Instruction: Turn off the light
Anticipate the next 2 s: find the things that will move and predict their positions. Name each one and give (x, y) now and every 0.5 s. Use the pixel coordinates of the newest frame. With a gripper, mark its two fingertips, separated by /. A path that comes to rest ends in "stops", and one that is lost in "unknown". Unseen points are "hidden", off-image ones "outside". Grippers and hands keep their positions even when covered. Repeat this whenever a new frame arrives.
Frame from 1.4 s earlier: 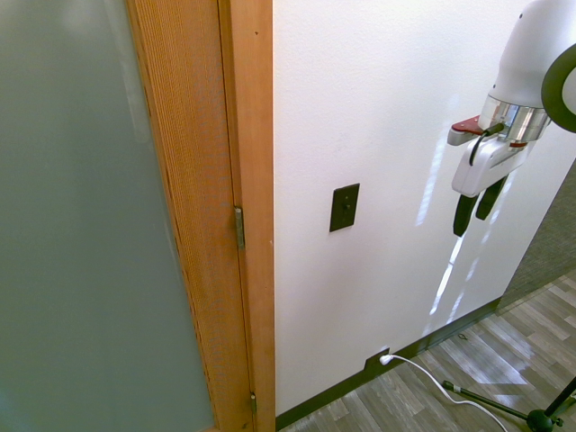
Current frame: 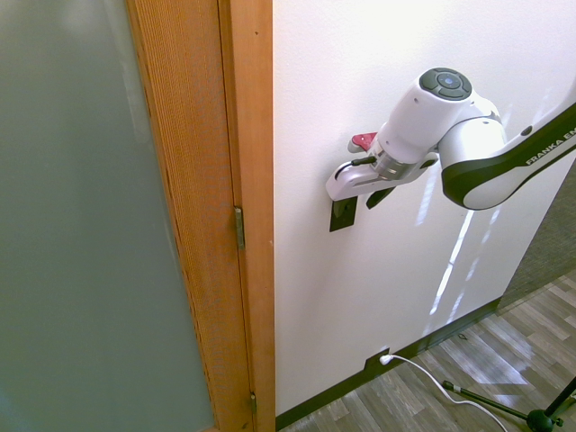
robot gripper: (337, 217)/(369, 208) (337, 214)/(356, 209) (340, 213)/(348, 210) (345, 215)/(351, 213) (344, 222)/(350, 219)

